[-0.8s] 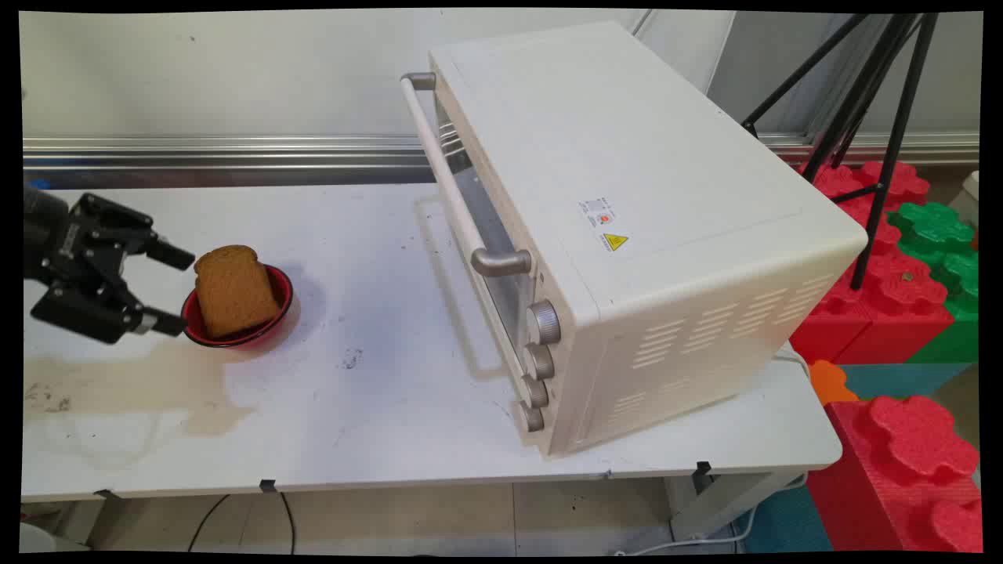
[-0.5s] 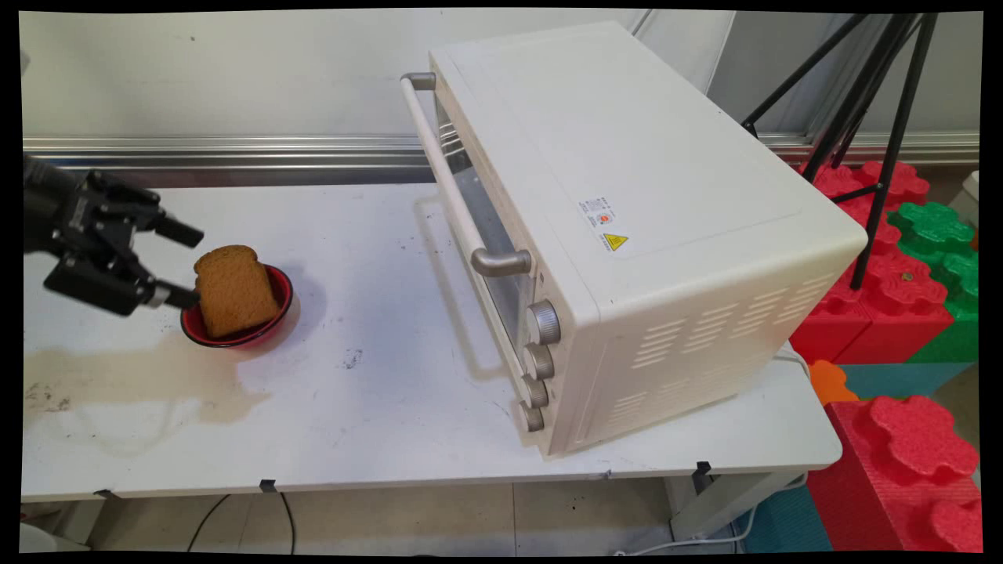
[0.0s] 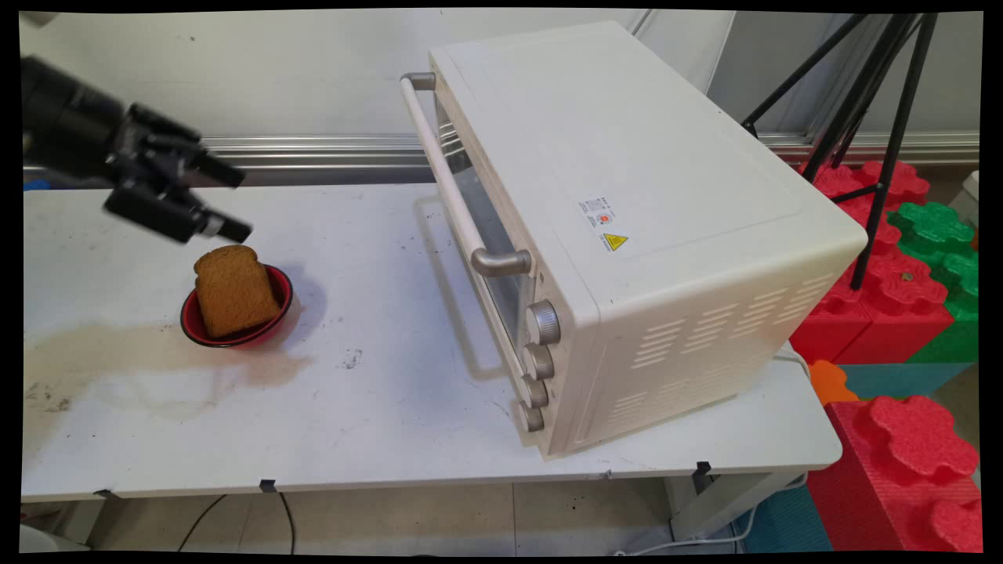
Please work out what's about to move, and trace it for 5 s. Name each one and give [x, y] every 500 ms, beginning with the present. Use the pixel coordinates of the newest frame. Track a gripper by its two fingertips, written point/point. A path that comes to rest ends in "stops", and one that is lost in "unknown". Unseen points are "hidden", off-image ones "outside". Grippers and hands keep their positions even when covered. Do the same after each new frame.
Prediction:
glass oven door with handle: [475, 226] [475, 226] [475, 226] [475, 226] [475, 226] [475, 226] [475, 226] [469, 229] [450, 239] [429, 250] [409, 262]
black robot gripper: [243, 179]/[249, 233] [300, 140]/[312, 192] [355, 108]/[374, 157] [397, 98]/[418, 146] [441, 115]/[450, 135] [457, 128]/[463, 139] [469, 144]/[469, 155] [461, 157]/[463, 168] [427, 182]/[428, 194] [390, 208]/[392, 220] [354, 233]/[356, 246]

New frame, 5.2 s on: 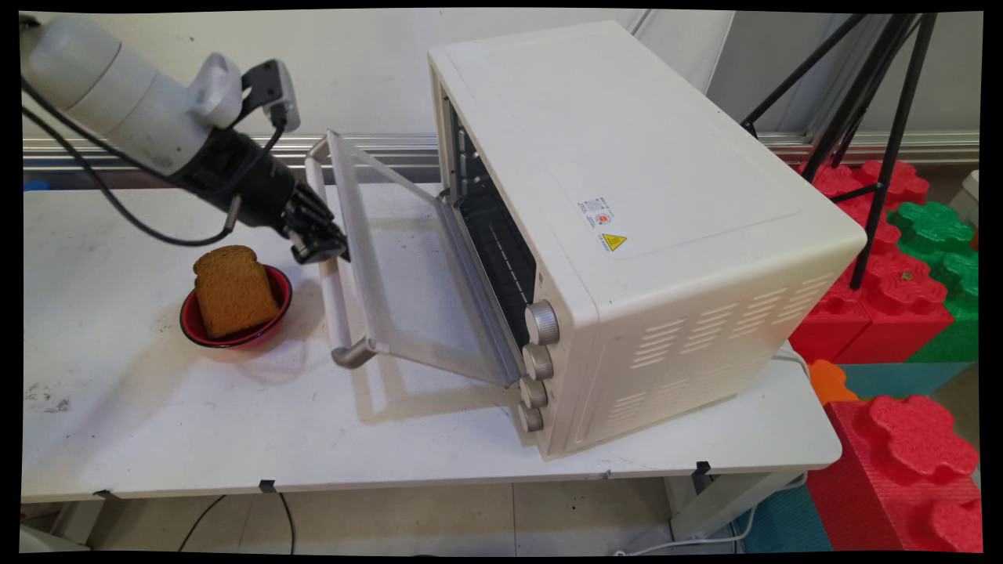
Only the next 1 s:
glass oven door with handle: [404, 268] [396, 281] [392, 293]
black robot gripper: [345, 243]/[346, 255] [325, 267]/[325, 280] [310, 280]/[310, 293]

